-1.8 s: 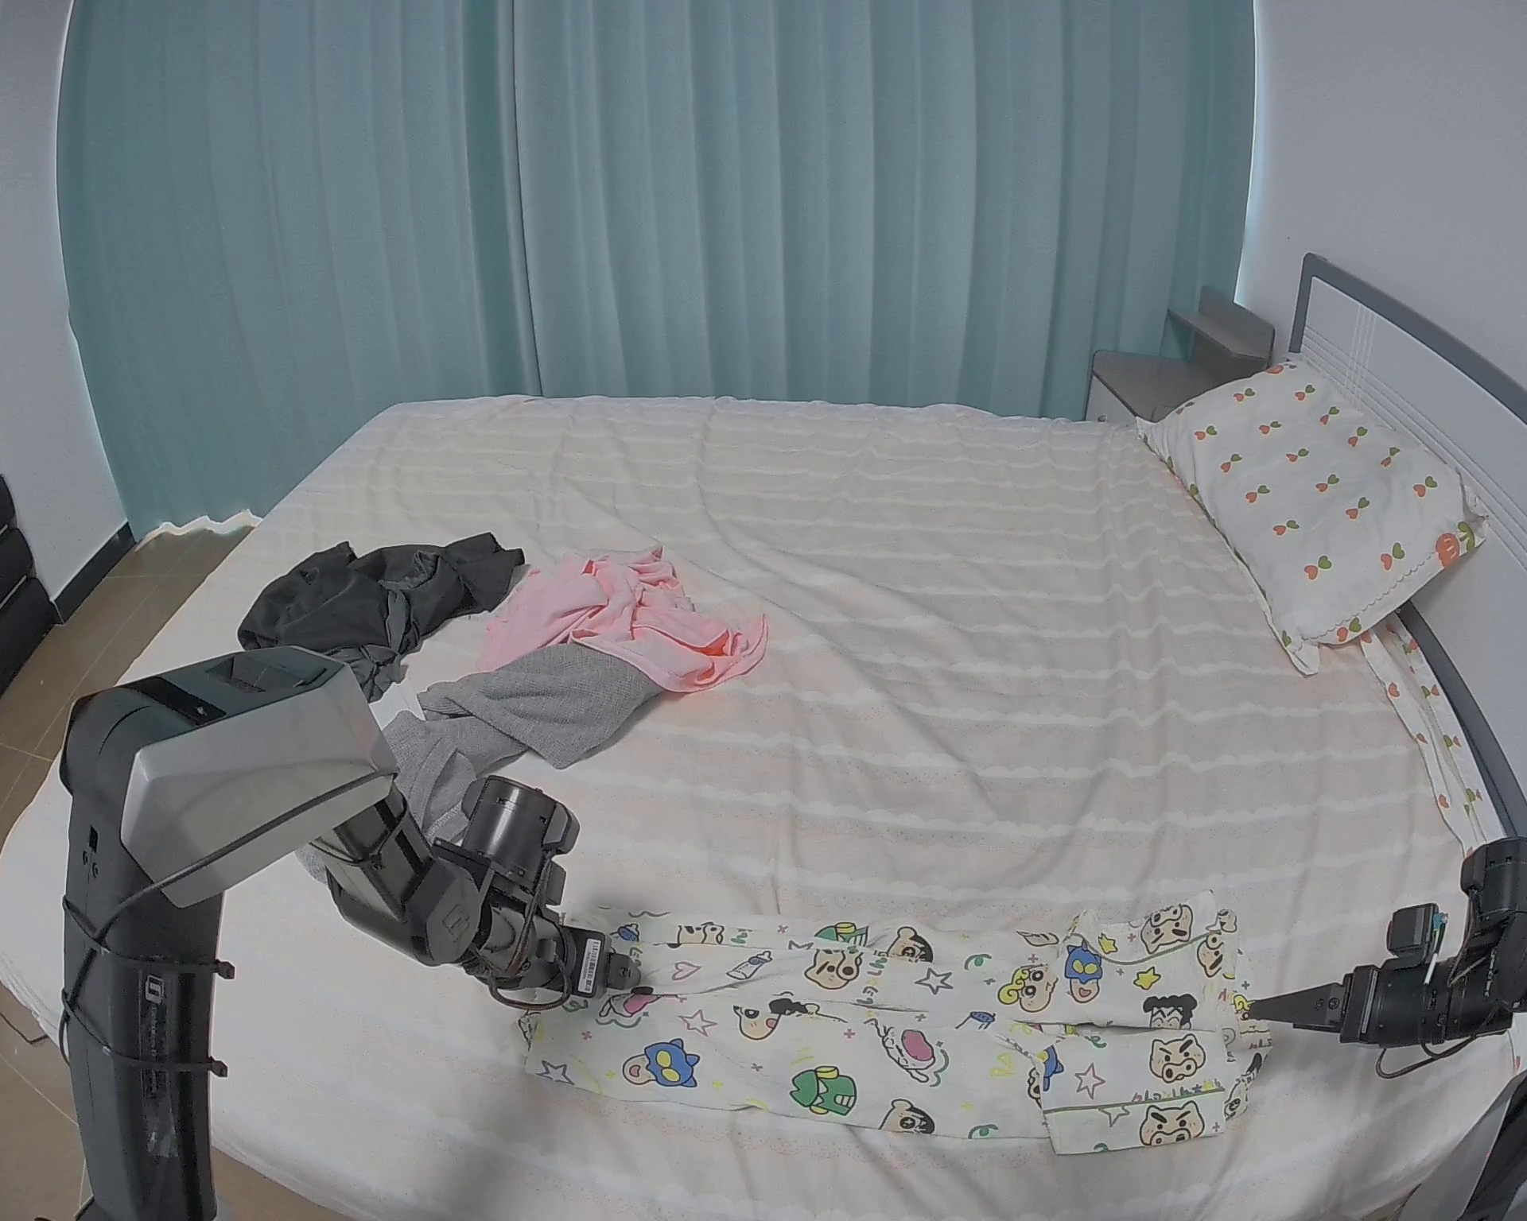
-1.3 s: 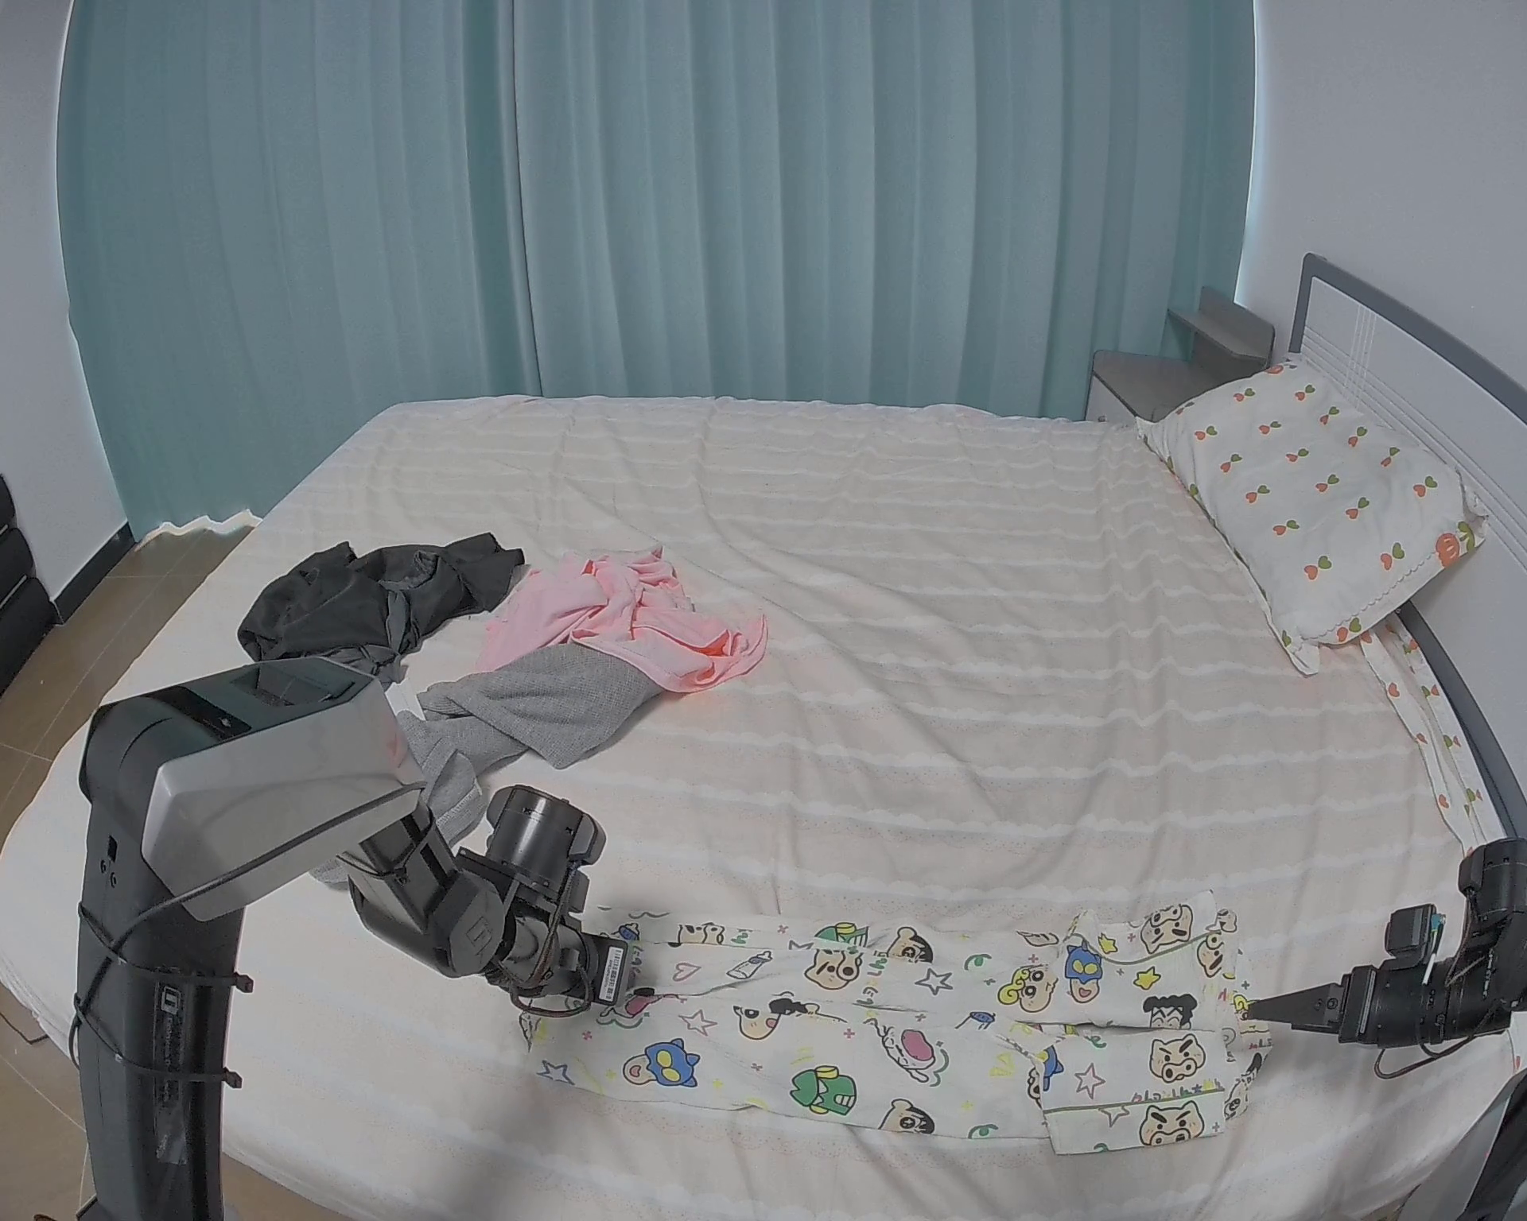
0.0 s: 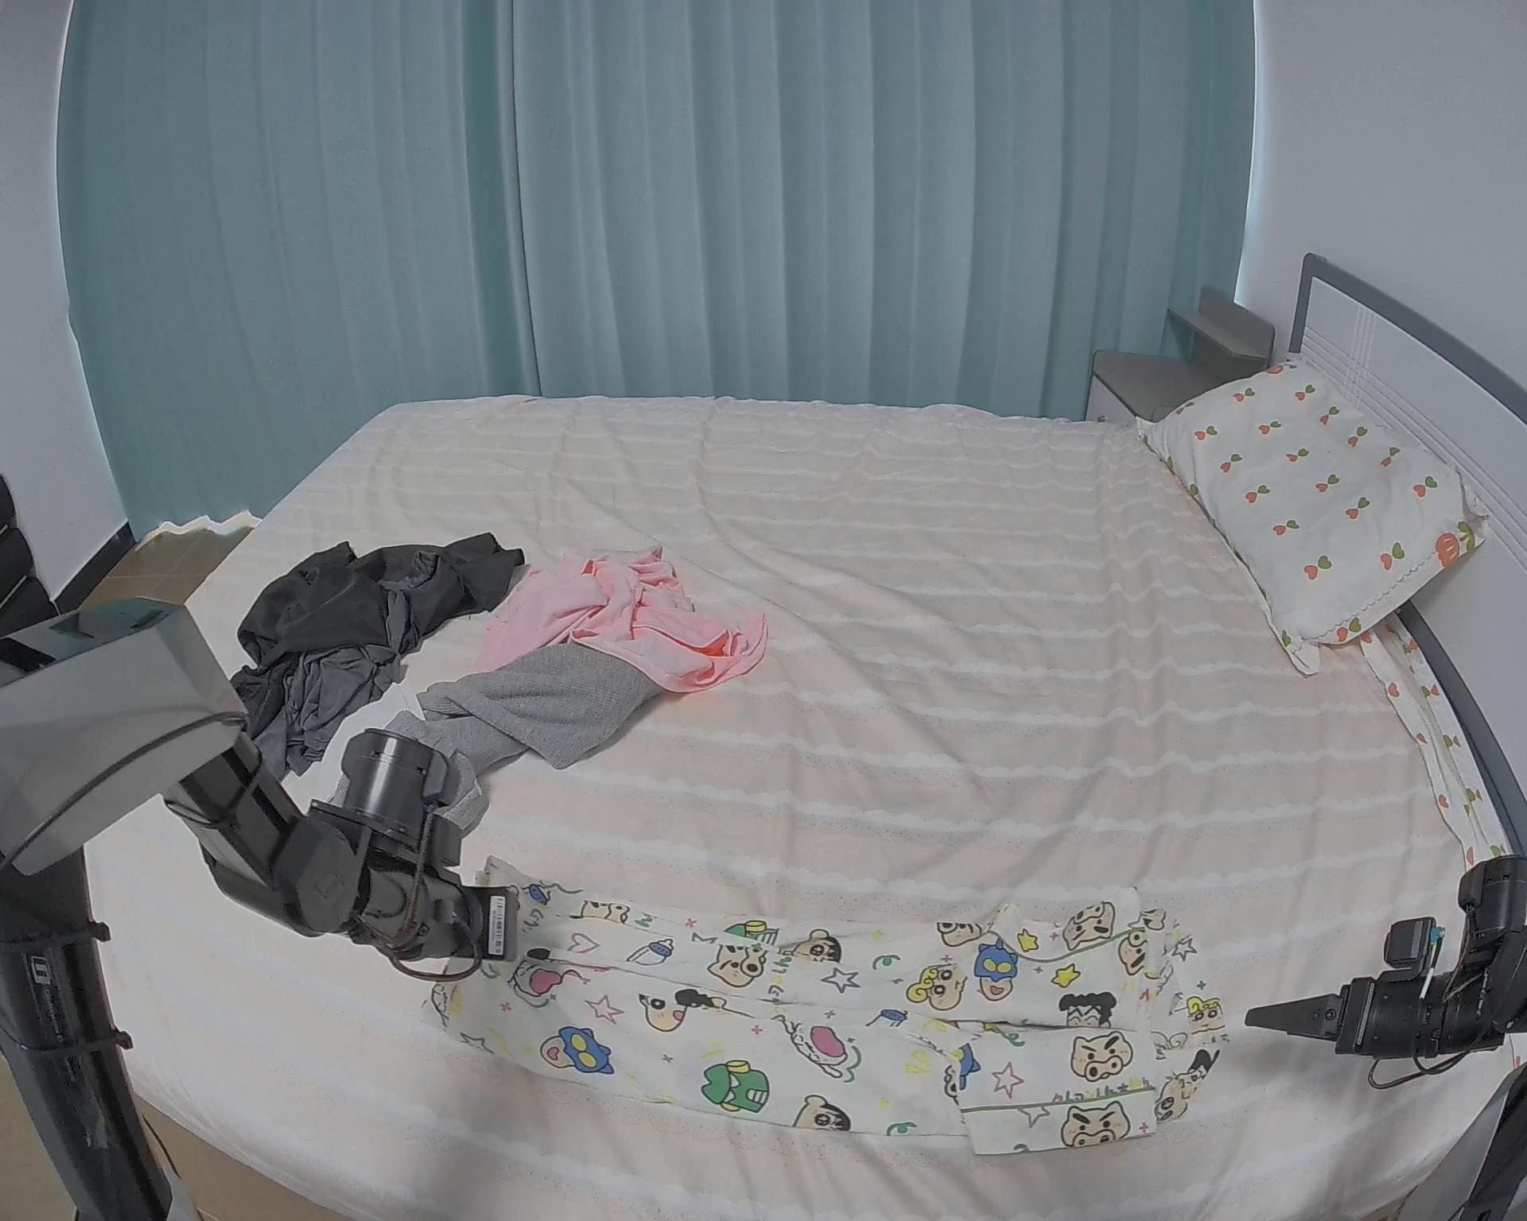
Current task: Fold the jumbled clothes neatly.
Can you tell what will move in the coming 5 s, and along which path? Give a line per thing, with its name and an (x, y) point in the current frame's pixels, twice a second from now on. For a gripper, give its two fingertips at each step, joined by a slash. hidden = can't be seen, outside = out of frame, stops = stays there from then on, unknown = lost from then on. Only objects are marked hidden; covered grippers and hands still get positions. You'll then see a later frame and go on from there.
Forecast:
white cartoon-print garment: (833, 1016) (698, 1000) (609, 983) (659, 985) (738, 980) (754, 992) (766, 1001) (765, 990) (771, 963) (810, 963) (863, 964)
robot's left gripper: (485, 934)/(491, 934) (341, 882)/(346, 881) (262, 842)/(267, 840) (482, 829)/(489, 827) (759, 835)/(767, 833) (758, 866)/(843, 845) (688, 889)/(804, 841) (564, 929)/(663, 864) (519, 899)/(585, 808) (494, 895)/(549, 800) (497, 904)/(553, 810)
robot's right gripper: (1249, 1017)/(1291, 1028) (1251, 1017)/(1291, 1029) (1255, 1014)/(1294, 1027) (1256, 1014)/(1295, 1027) (1257, 1015)/(1296, 1027) (1255, 1016)/(1295, 1027) (1255, 1017)/(1295, 1028) (1232, 1014)/(1273, 1018) (1091, 936)/(1157, 957) (1030, 934)/(1103, 952) (988, 965)/(1067, 979)

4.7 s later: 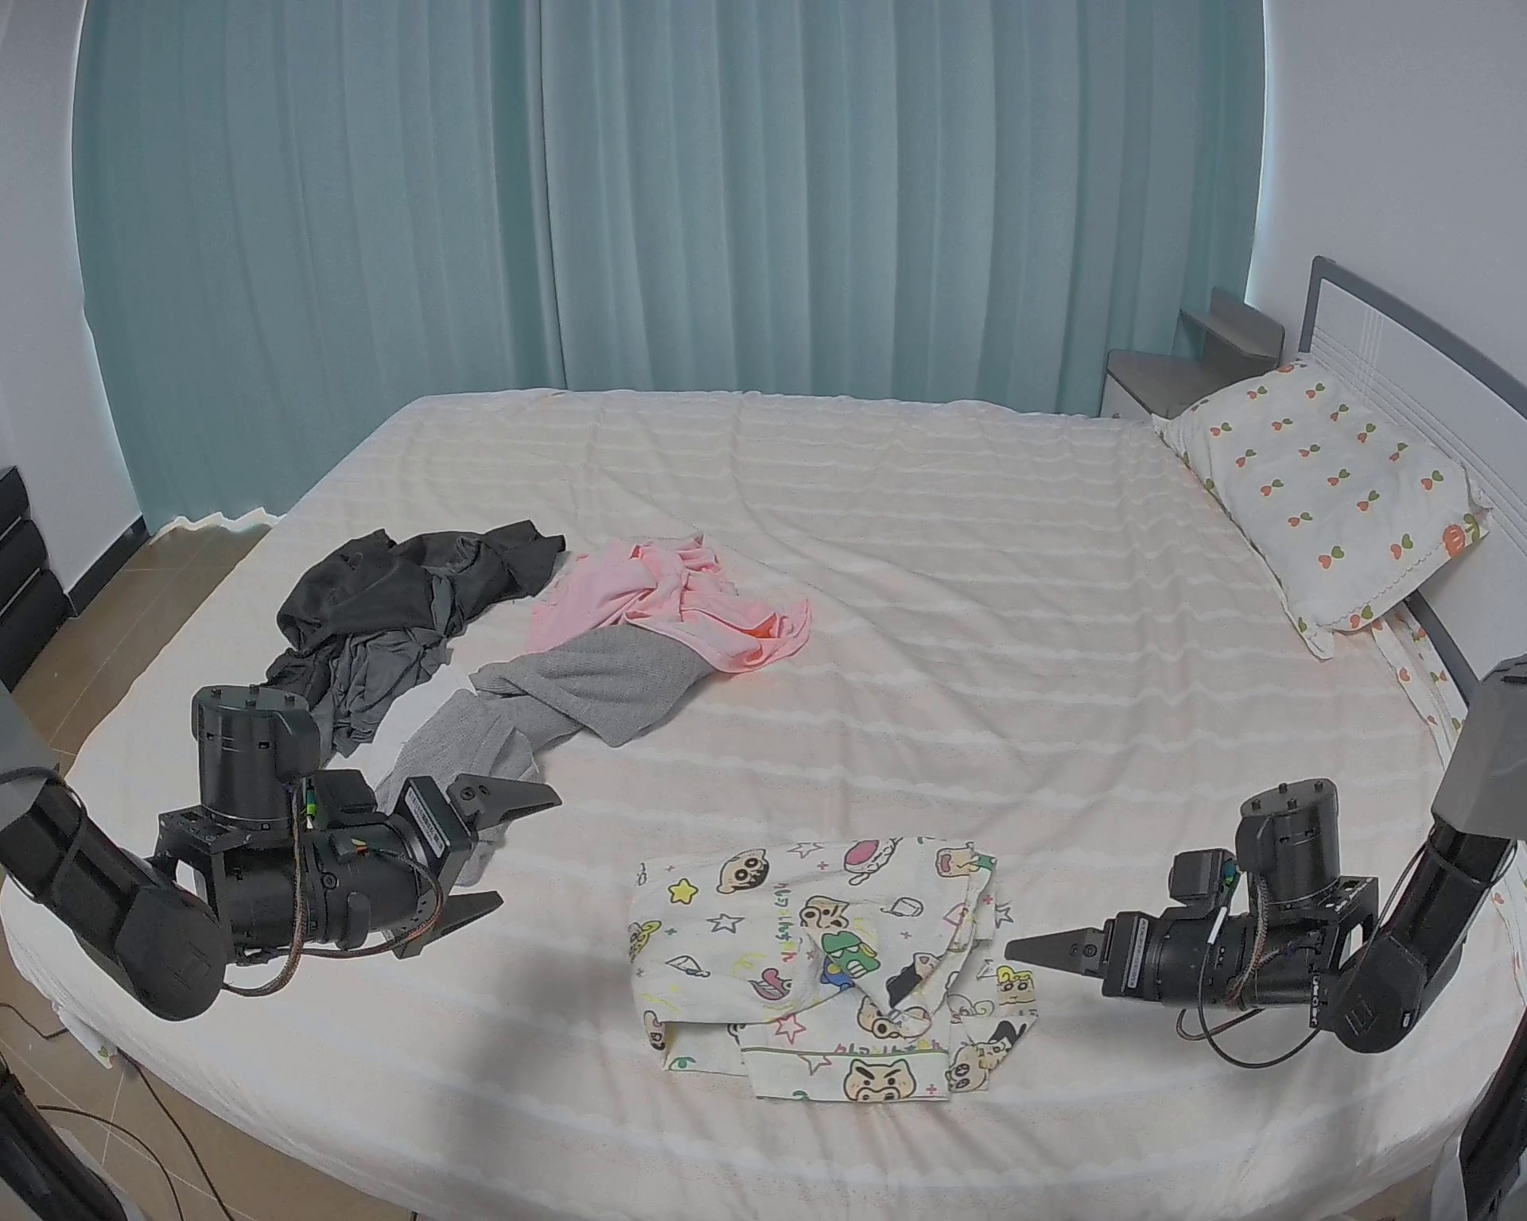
white cartoon-print garment: (825, 963) (888, 965) (950, 966) (950, 966) (950, 966) (951, 968) (956, 975) stops
robot's left gripper: (496, 899)/(550, 804) (497, 907)/(553, 813) (499, 915)/(555, 822) (498, 917)/(556, 824) (502, 917)/(559, 826) (503, 925)/(560, 835) (504, 929)/(562, 840) (505, 933)/(563, 844) stops
robot's right gripper: (1007, 952)/(1082, 969) (980, 964)/(1063, 978) (990, 995)/(1076, 1007) (996, 980)/(1082, 996) (1024, 975)/(1042, 980) (1049, 987)/(1053, 988) (1105, 988)/(1109, 989) (1081, 980)/(1150, 992) (1061, 1003)/(1126, 1012) (1041, 1018)/(1108, 1023) (1038, 1010)/(1096, 1015)

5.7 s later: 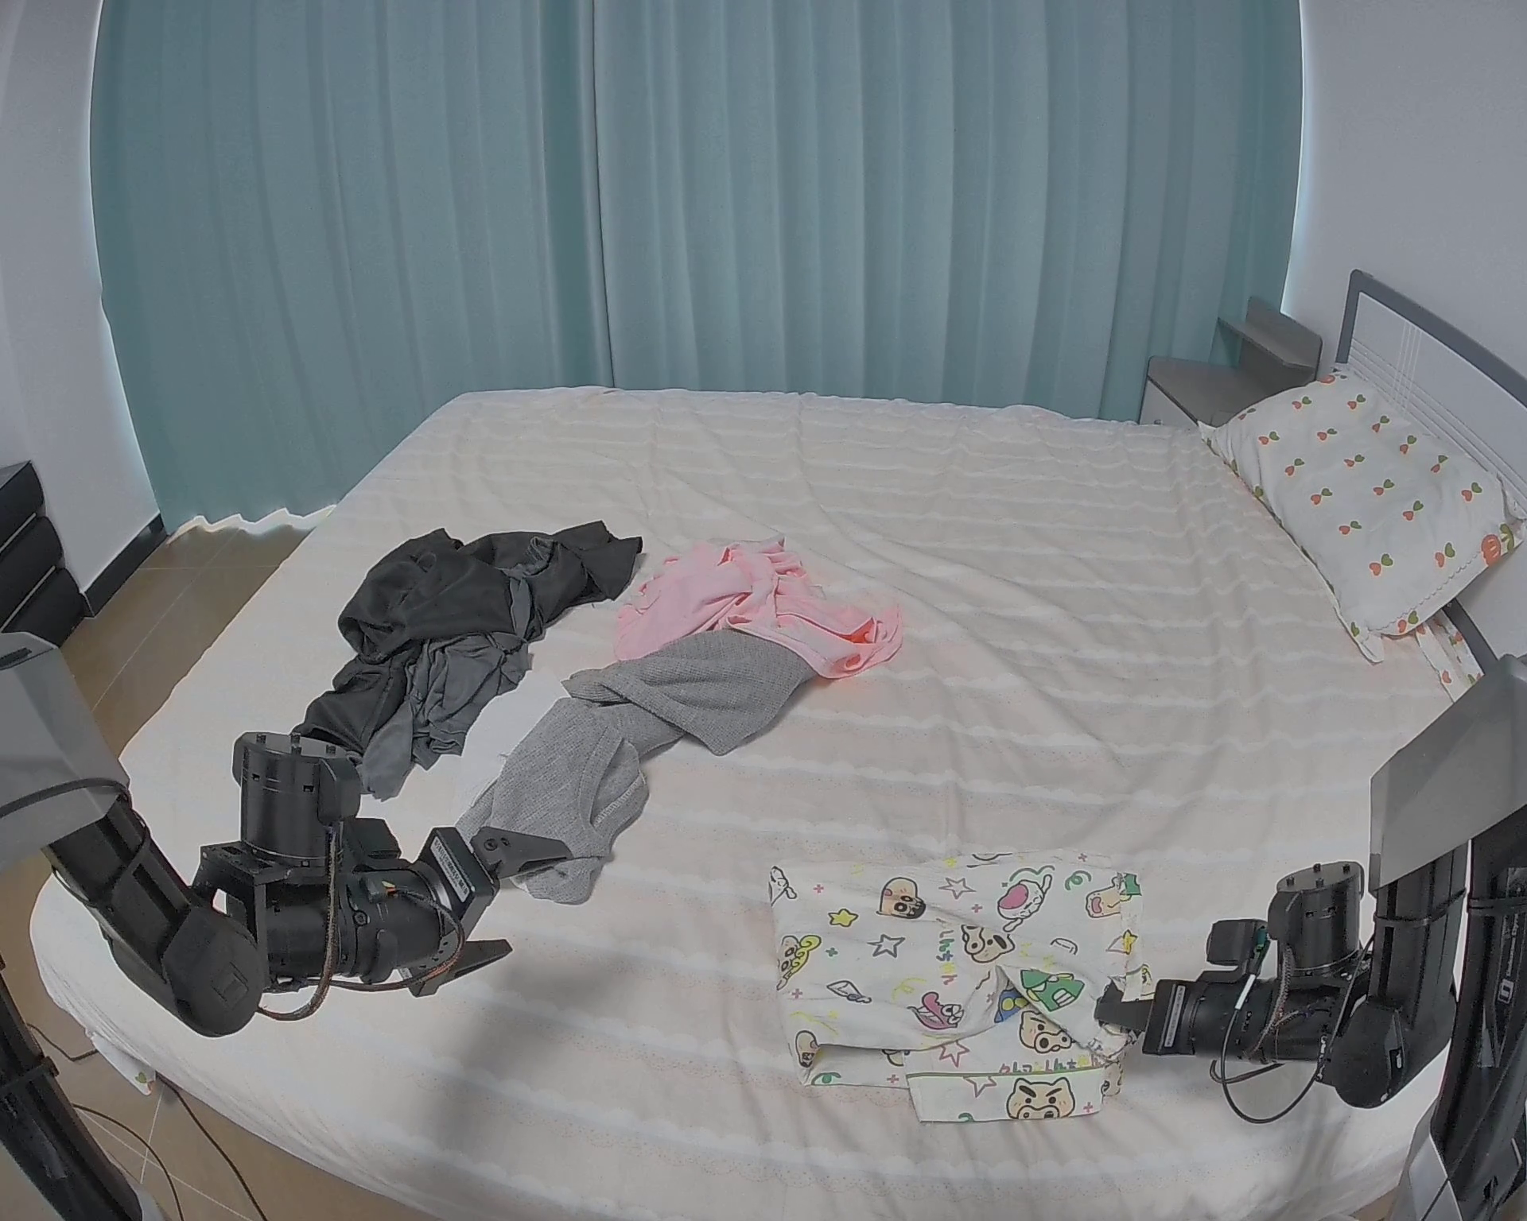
white cartoon-print garment: (962, 983) (967, 983) (970, 983) (969, 983) (969, 983) (969, 981) (972, 977) (973, 975) (971, 967) (966, 953) (964, 942)
robot's left gripper: (507, 946)/(566, 858) (507, 947)/(566, 859) (508, 946)/(566, 859) (508, 948)/(567, 861) (514, 956)/(573, 870) (517, 963)/(577, 877) (517, 966)/(578, 880) (519, 960)/(579, 875) (534, 971)/(596, 889) (549, 989)/(615, 911) (549, 989)/(615, 910)
robot's right gripper: (1102, 1012)/(1106, 1012) (1136, 1024)/(1140, 1024) (1147, 1019)/(1150, 1019) (1126, 958)/(1191, 959) (1067, 862)/(1131, 880) (1090, 863)/(1099, 866) (1110, 833)/(1112, 834) (1100, 803)/(1150, 831) (1106, 891)/(1170, 924) (1098, 983)/(1170, 993) (1078, 981)/(1149, 989)

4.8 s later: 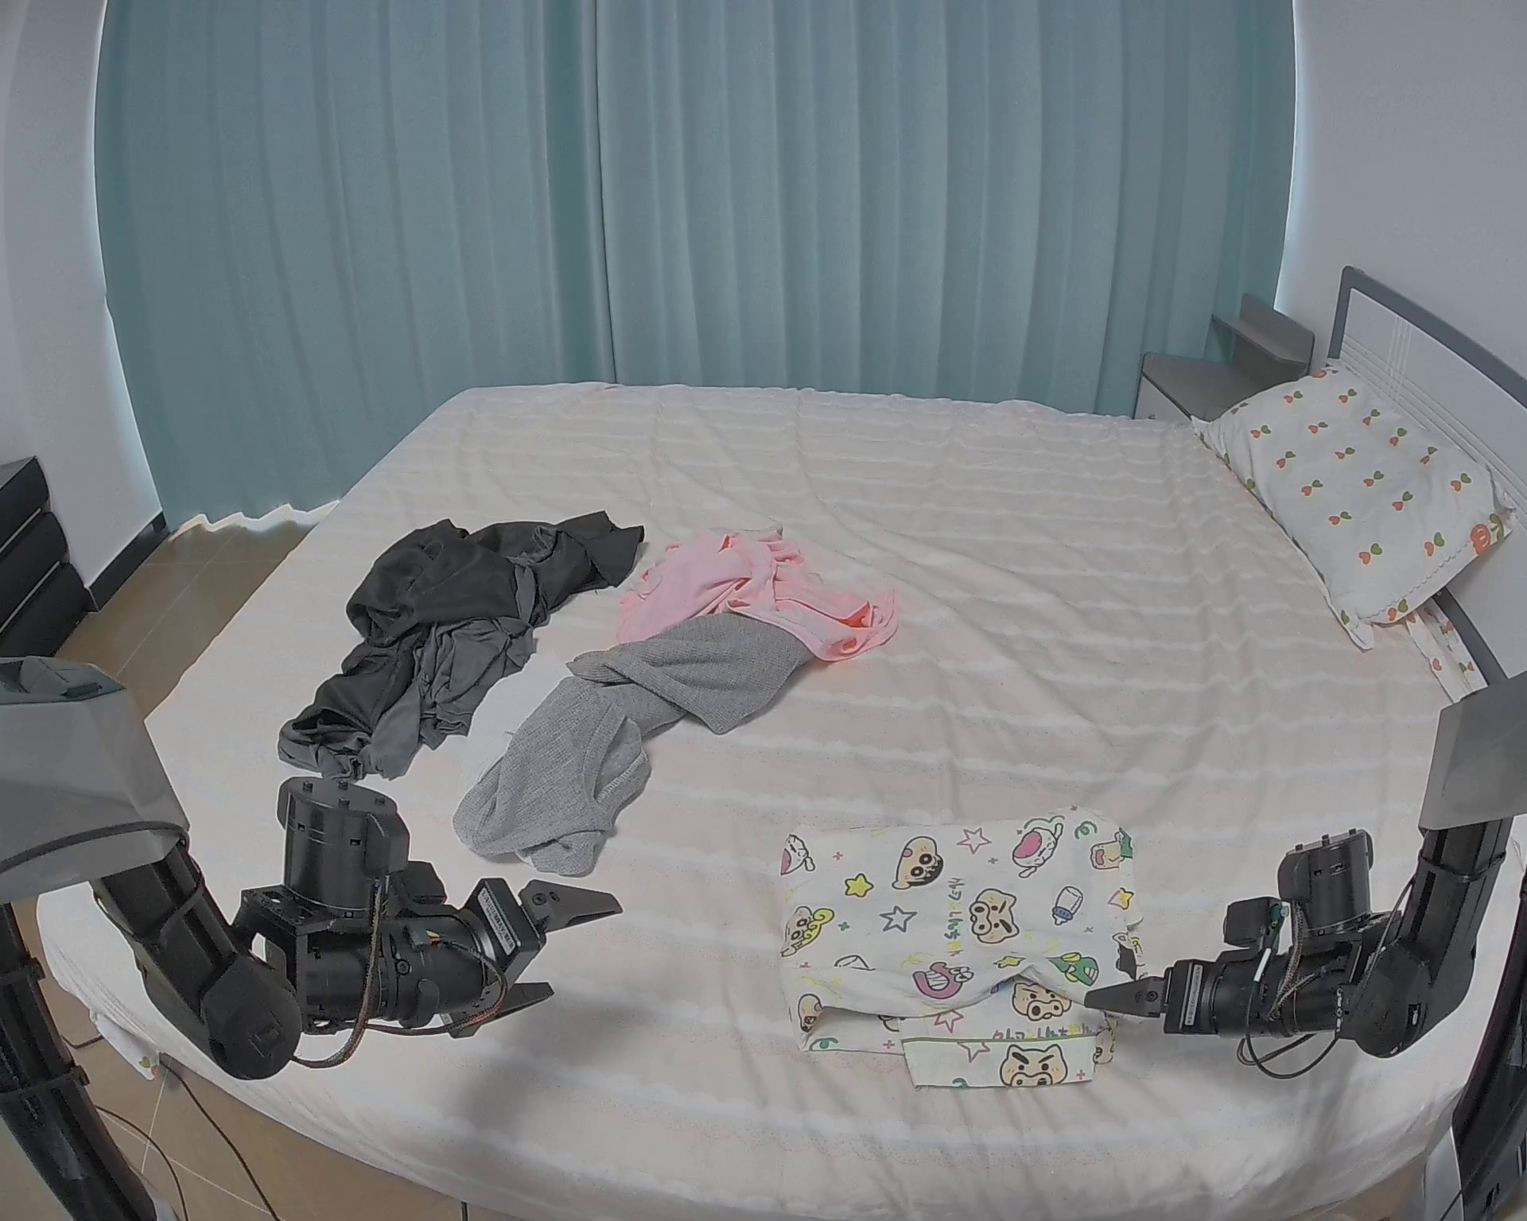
robot's left gripper: (549, 988)/(614, 910) (549, 988)/(615, 910) (549, 988)/(614, 909) (548, 988)/(614, 909) (548, 988)/(613, 909) (547, 988)/(613, 910) (547, 990)/(613, 912) (554, 986)/(621, 909) (669, 941)/(761, 901) (706, 966)/(805, 926) (718, 972)/(821, 935)
robot's right gripper: (1087, 996)/(1159, 1004) (1065, 957)/(1134, 964) (1061, 992)/(1130, 999) (1040, 981)/(1103, 993) (1083, 980)/(1086, 981) (1125, 985)/(1127, 985) (1131, 1020)/(1134, 1021) (1126, 1022)/(1152, 1022) (1107, 1012)/(1170, 1011) stops

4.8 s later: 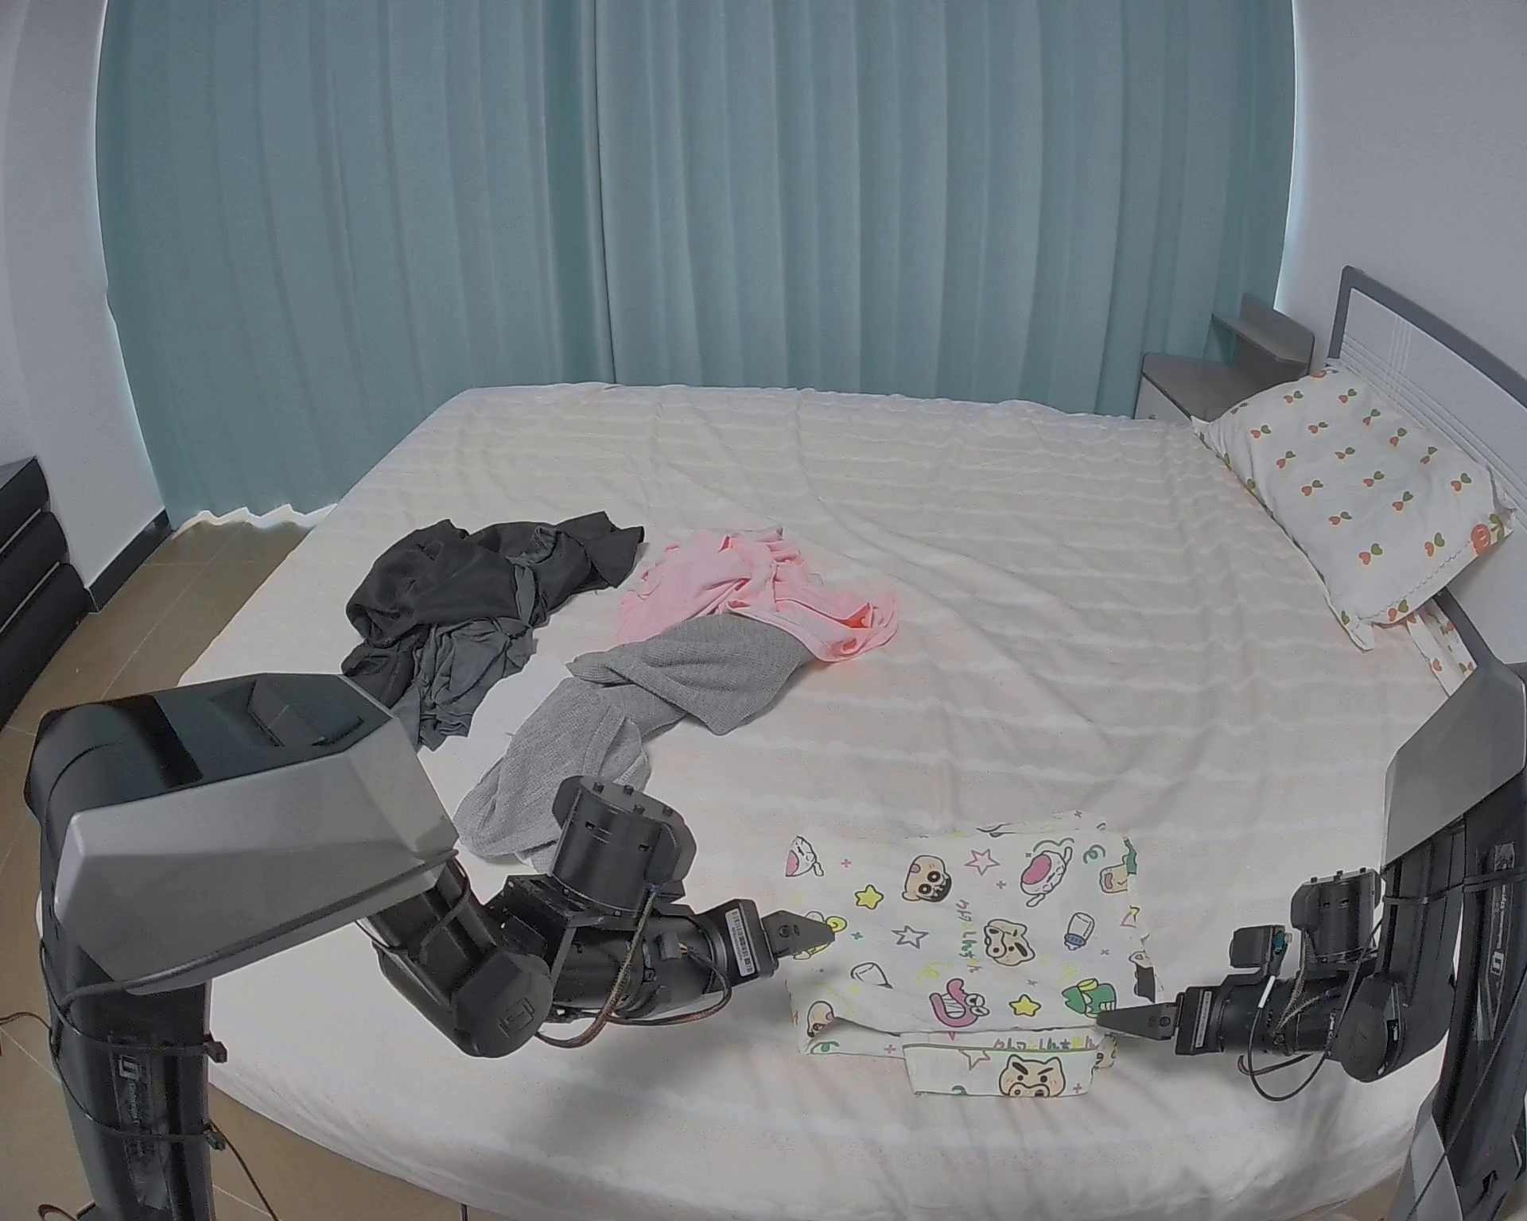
white cartoon-print garment: (971, 954) (973, 978) (949, 988) (903, 999) (900, 1006) (899, 1006) (893, 1006) (854, 1004) (724, 981) (594, 956) (582, 956)
robot's left gripper: (719, 973)/(821, 935) (718, 973)/(820, 934) (729, 961)/(829, 916) (678, 981)/(786, 966) (654, 961)/(761, 968) (702, 969)/(808, 980) (736, 973)/(742, 974) (688, 963)/(695, 963) (544, 922)/(550, 921) (424, 902)/(429, 900) (363, 893)/(433, 845)
robot's right gripper: (1102, 1016)/(1166, 1014) (1102, 1015)/(1166, 1013) (1104, 1004)/(1167, 1001) (1106, 994)/(1170, 991) (1106, 995)/(1169, 992) (1106, 994)/(1170, 991) (1106, 993)/(1169, 990) (1107, 991)/(1170, 989) (1107, 991)/(1170, 990) (1106, 991)/(1169, 990) (1119, 949)/(1181, 948)

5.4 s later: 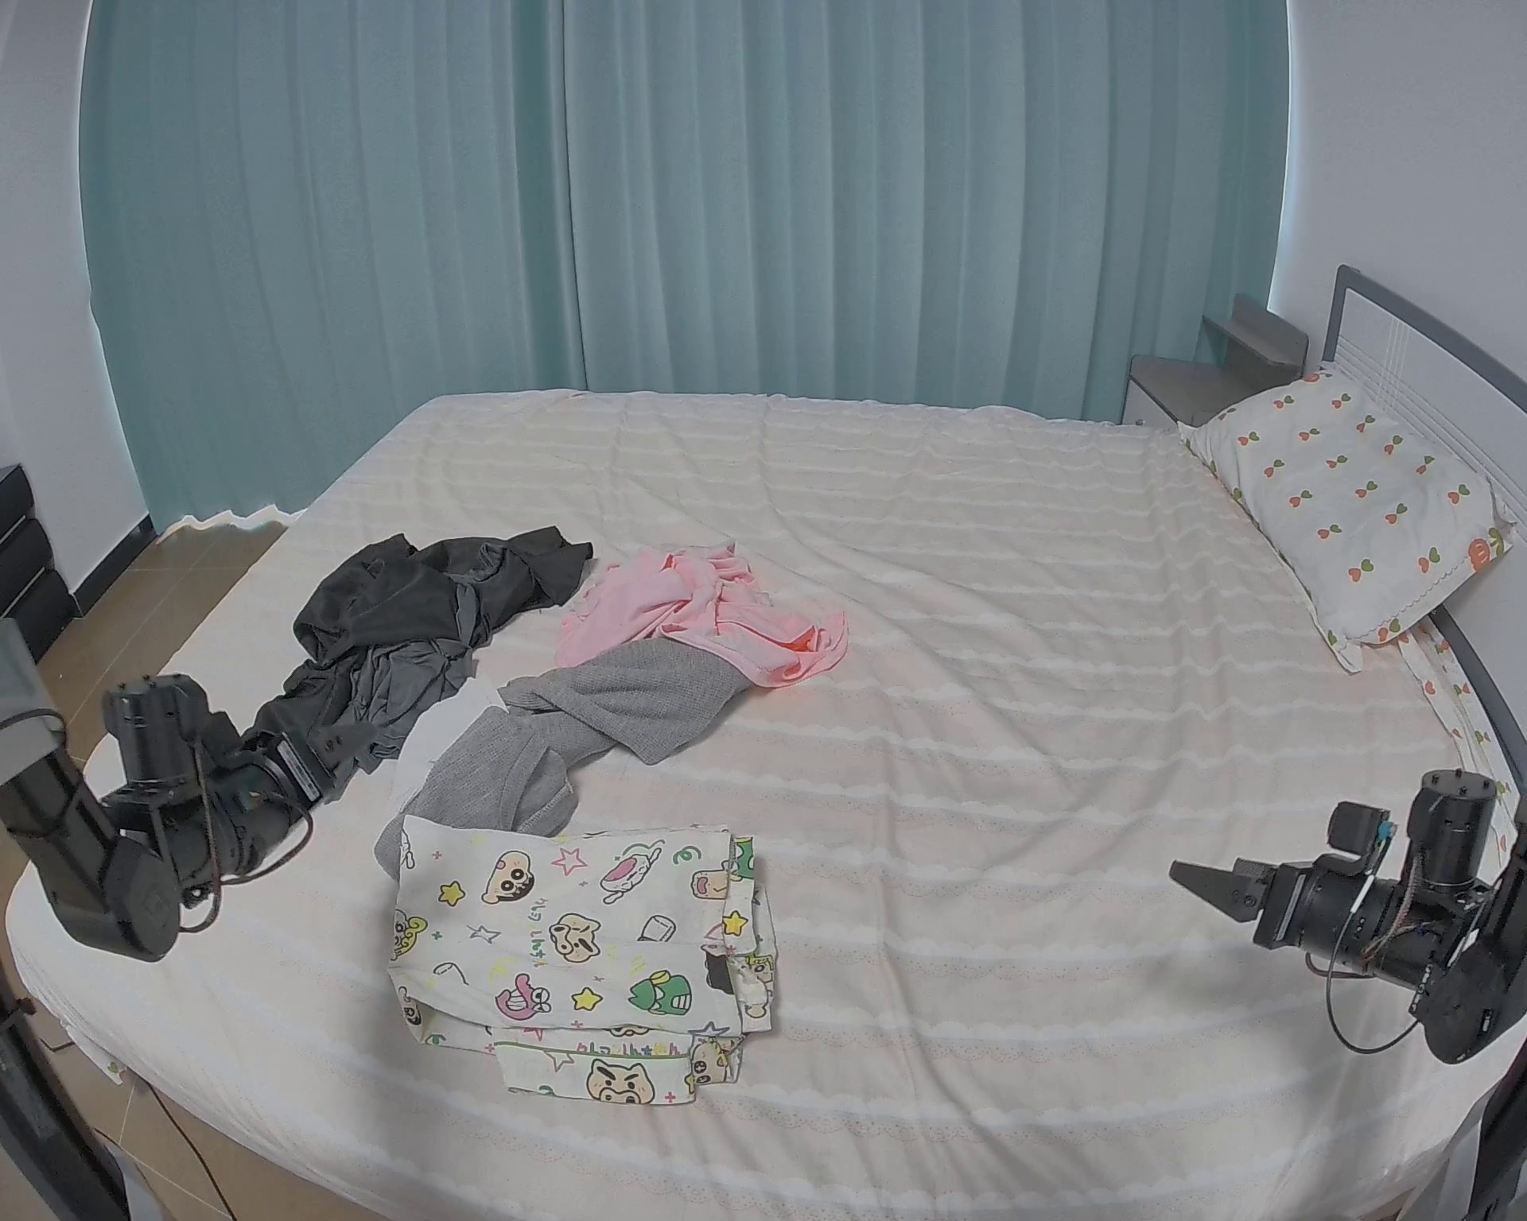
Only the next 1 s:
robot's left gripper: (303, 779)/(365, 716) (233, 724)/(290, 664) (99, 865)/(164, 849)
robot's right gripper: (1187, 856)/(1248, 856) (1303, 840)/(1357, 831) (1366, 1019)/(1428, 955)

